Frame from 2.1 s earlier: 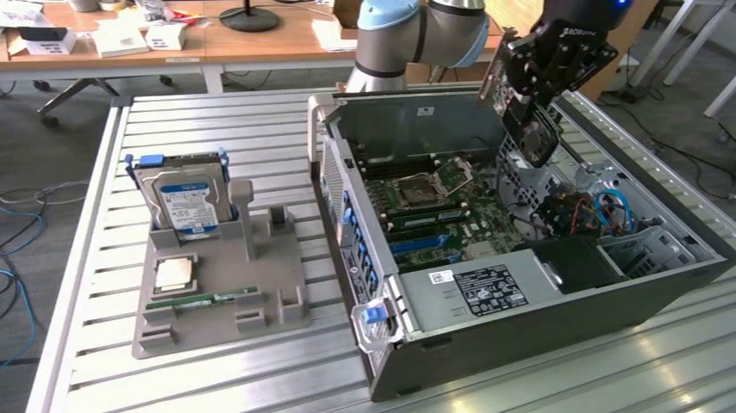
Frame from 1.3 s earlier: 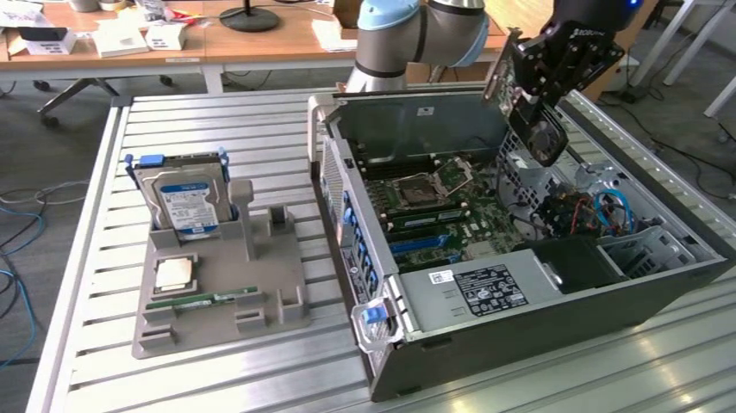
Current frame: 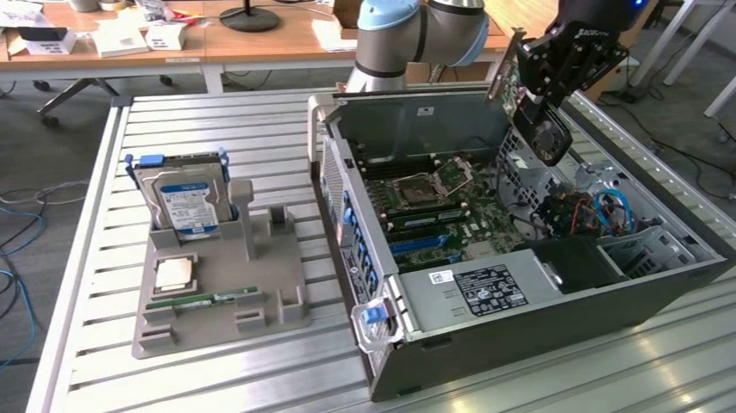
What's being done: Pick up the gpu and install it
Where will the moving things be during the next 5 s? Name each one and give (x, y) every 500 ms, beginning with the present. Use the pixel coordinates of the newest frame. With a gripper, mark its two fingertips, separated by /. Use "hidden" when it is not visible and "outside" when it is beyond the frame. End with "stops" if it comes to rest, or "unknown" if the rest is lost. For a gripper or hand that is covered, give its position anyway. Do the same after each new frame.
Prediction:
green graphics card with black fan: (529, 109) (528, 110) (528, 110) (527, 111) (525, 112) (524, 113) (522, 114) (520, 115) stops

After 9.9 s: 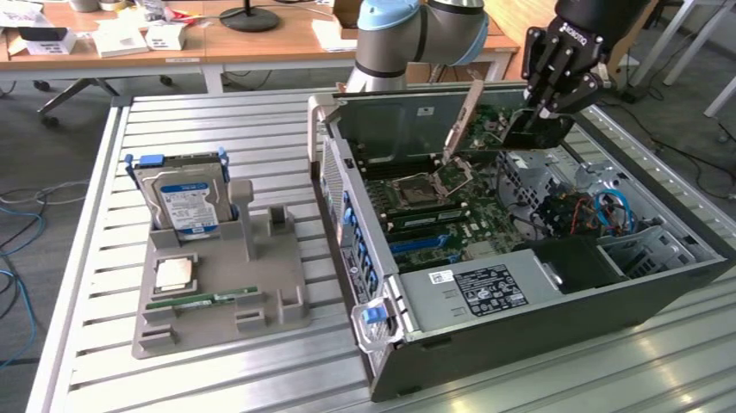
green graphics card with black fan: (513, 126) (514, 128) (511, 130) (507, 132) (497, 137) (493, 139) (491, 140) (489, 143) (487, 147) (485, 152) (482, 157)
gripper: (524, 120)/(530, 128) (526, 121)/(532, 129) (525, 122)/(531, 131) (518, 125)/(525, 133) (509, 127)/(516, 135) (504, 129)/(510, 138) (503, 129)/(509, 138) (502, 132)/(508, 140) (500, 138)/(505, 146) (497, 143)/(503, 152) (495, 149)/(500, 157)

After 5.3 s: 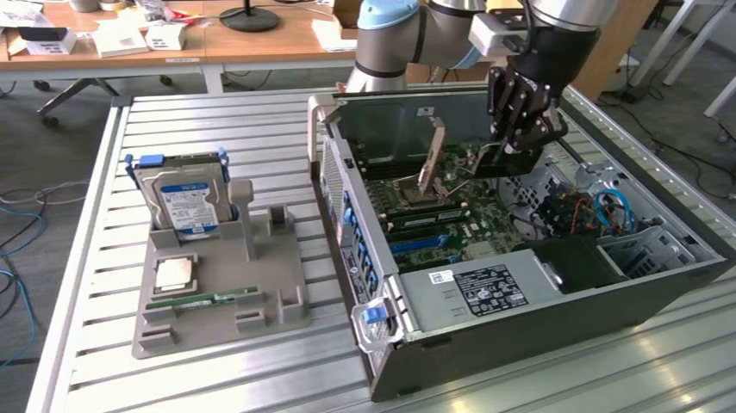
green graphics card with black fan: (481, 161) (478, 166) (476, 171) (474, 175) (472, 177) (470, 178) (466, 181) (463, 184) (459, 187) (456, 190) (454, 192)
gripper: (493, 152)/(499, 160) (491, 157)/(496, 166) (488, 162)/(494, 171) (486, 167)/(491, 176) (485, 169)/(491, 177) (482, 169)/(487, 178) (477, 170)/(482, 179) (475, 173)/(480, 181) (472, 177)/(477, 186) (470, 182)/(475, 191) (468, 186)/(472, 195)

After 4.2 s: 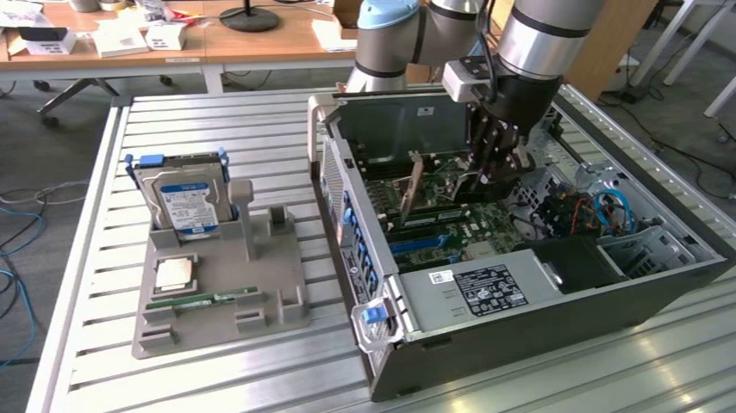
green graphics card with black fan: (458, 188) (455, 191) (453, 193) (451, 196) (449, 198) (445, 200) (444, 201) (444, 204) (442, 206) (440, 208) (437, 210)
gripper: (471, 179)/(476, 188) (469, 184)/(474, 192) (467, 188)/(472, 197) (465, 190)/(470, 198) (462, 191)/(466, 199) (458, 191)/(463, 200) (458, 193)/(463, 202) (458, 195)/(463, 204) (456, 199)/(461, 208) stops

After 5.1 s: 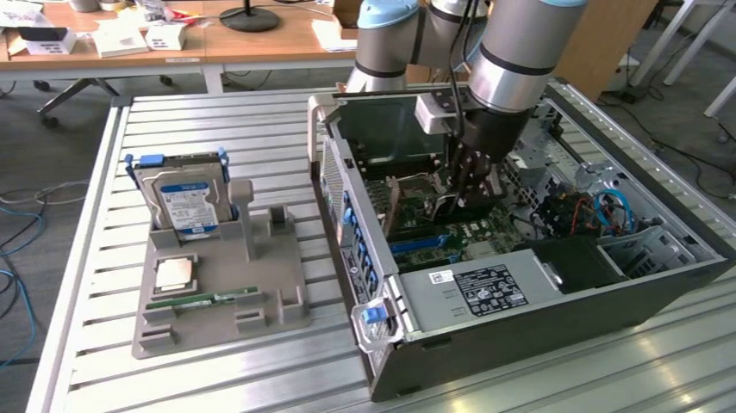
green graphics card with black fan: (436, 210) (435, 212) (433, 213) (432, 215) (431, 216) (430, 216) (427, 216) (425, 217) stops
gripper: (451, 200)/(455, 209) (449, 200)/(454, 209) (448, 202)/(452, 211) (446, 204)/(450, 213) (446, 205)/(450, 214) (444, 206)/(448, 214) (443, 206)/(447, 215) (440, 208)/(444, 217) stops

